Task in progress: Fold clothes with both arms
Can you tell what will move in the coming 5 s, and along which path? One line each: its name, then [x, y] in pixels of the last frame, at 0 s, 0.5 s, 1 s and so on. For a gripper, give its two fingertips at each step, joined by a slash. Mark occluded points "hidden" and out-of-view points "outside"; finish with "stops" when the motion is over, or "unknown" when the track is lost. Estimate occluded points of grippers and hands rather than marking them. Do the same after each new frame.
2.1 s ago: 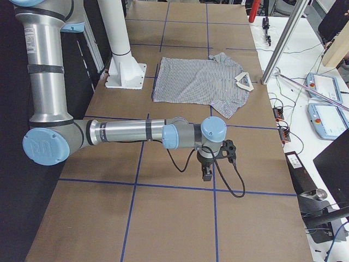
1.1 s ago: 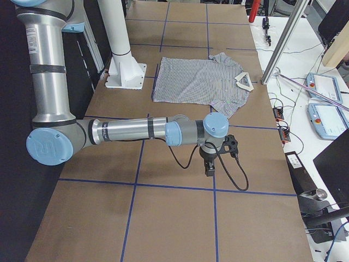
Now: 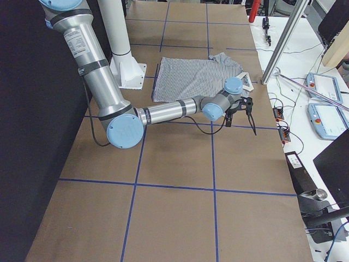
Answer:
robot's left gripper: outside/[201, 2] outside/[201, 2] outside/[200, 2] outside/[199, 2] outside/[199, 2] outside/[204, 1] [214, 5]/[212, 7] [217, 20]/[216, 23] [223, 34]/[222, 38] [226, 45]/[227, 49] [225, 50]/[225, 53]
robot's right gripper: [229, 111]/[228, 125] [228, 106]/[225, 117] [230, 110]/[227, 118] [230, 113]/[227, 120] [229, 116]/[228, 118] [227, 109]/[227, 109] [232, 92]/[232, 92] [232, 87]/[232, 87] [232, 84]/[231, 87] [233, 75]/[230, 86] [232, 82]/[228, 94]

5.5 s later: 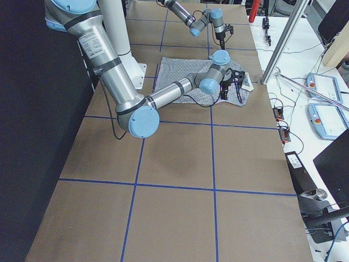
robot's left gripper: [223, 51]/[224, 55] [223, 52]/[223, 56] [223, 54]/[223, 55] [225, 54]/[225, 55] [225, 59]/[225, 59] [225, 67]/[225, 67] [224, 68]/[224, 68] [219, 60]/[219, 63] [207, 52]/[206, 54] stops
robot's right gripper: [229, 86]/[226, 99] [228, 88]/[225, 101] [228, 88]/[224, 101] [227, 89]/[223, 102] [227, 89]/[223, 102] [227, 89]/[223, 102] [225, 88]/[221, 101] [207, 86]/[203, 98] [184, 86]/[179, 97] [168, 88]/[162, 96] [162, 93]/[156, 100]

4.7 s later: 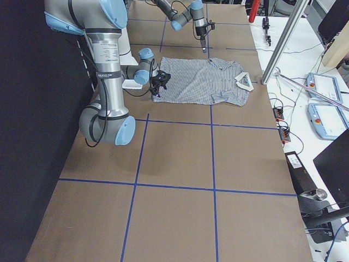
robot's left gripper: [205, 52]/[205, 54] [204, 51]/[204, 54] [204, 51]/[204, 53] [203, 51]/[204, 53] [189, 52]/[190, 54] [173, 56]/[174, 59] [165, 57]/[166, 60] [163, 58]/[164, 61] [163, 58]/[164, 61] [164, 59]/[164, 59] [158, 55]/[158, 55]
robot's right gripper: [165, 90]/[159, 97] [160, 95]/[155, 100] [158, 97]/[153, 102] [155, 100]/[155, 100] [156, 96]/[156, 97] [158, 95]/[158, 95] stops

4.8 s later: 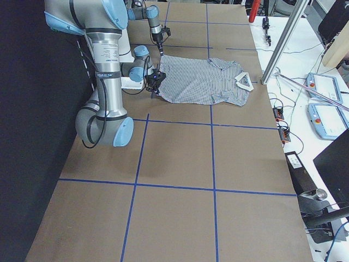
striped polo shirt: [202, 81] [198, 80] [194, 79] [196, 78] [202, 79] [208, 79] [211, 79] stops
robot's left gripper: [162, 57]/[162, 57] [151, 54]/[151, 54] [149, 51]/[149, 52] [164, 49]/[164, 49] [187, 49]/[187, 49] [201, 49]/[201, 49] [210, 49]/[210, 49] [216, 51]/[216, 51] [218, 52]/[218, 52] stops
robot's right gripper: [158, 94]/[158, 94] [152, 93]/[151, 93] [147, 90]/[147, 91] [161, 87]/[161, 88] [194, 93]/[194, 93] [218, 93]/[218, 93] [227, 94]/[227, 95] [228, 98]/[228, 98] [228, 98]/[228, 98] [228, 98]/[227, 98] [231, 92]/[228, 98]

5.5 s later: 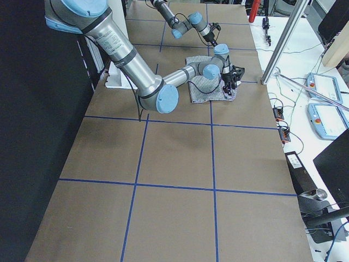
striped polo shirt: [212, 79] [212, 79] [212, 79] [212, 79] [212, 79] [202, 81] [191, 84] [182, 86] [175, 87] [171, 88] [171, 88]
robot's left gripper: [219, 52]/[220, 53] [218, 53]/[218, 54] [217, 53]/[218, 54] [217, 53]/[218, 54] [217, 53]/[218, 54] [218, 53]/[218, 54] [217, 52]/[218, 53] [210, 52]/[211, 52] [194, 52]/[195, 52] [182, 56]/[184, 58] [177, 60]/[179, 62]
robot's right gripper: [233, 90]/[230, 95] [213, 92]/[209, 99] [202, 95]/[197, 103] [197, 97]/[193, 104] [194, 101]/[194, 101] [186, 98]/[186, 98] [163, 92]/[163, 92] [138, 88]/[137, 89] [151, 84]/[145, 90] [187, 82]/[180, 92] [193, 85]/[186, 95]

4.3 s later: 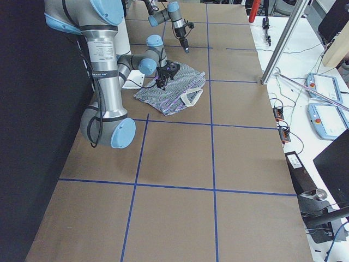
striped polo shirt: [171, 88] [171, 88] [171, 88] [171, 88] [171, 88] [171, 88] [174, 85] [181, 81] [187, 78] [193, 75] [198, 73]
robot's left gripper: [186, 53]/[188, 54] [179, 59]/[180, 61] [176, 60]/[178, 63] [176, 61]/[178, 64] [176, 61]/[177, 64] [176, 62]/[177, 63] [179, 60]/[179, 60] [195, 52]/[195, 52] [218, 52]/[218, 52] [227, 55]/[227, 55] [219, 49]/[220, 50]
robot's right gripper: [172, 81]/[165, 90] [192, 84]/[185, 94] [193, 85]/[186, 95] [193, 85]/[186, 95] [193, 85]/[186, 96] [193, 87]/[186, 97] [193, 87]/[186, 97] [193, 87]/[186, 97] [192, 86]/[185, 96] [192, 84]/[185, 94] [187, 74]/[181, 84]

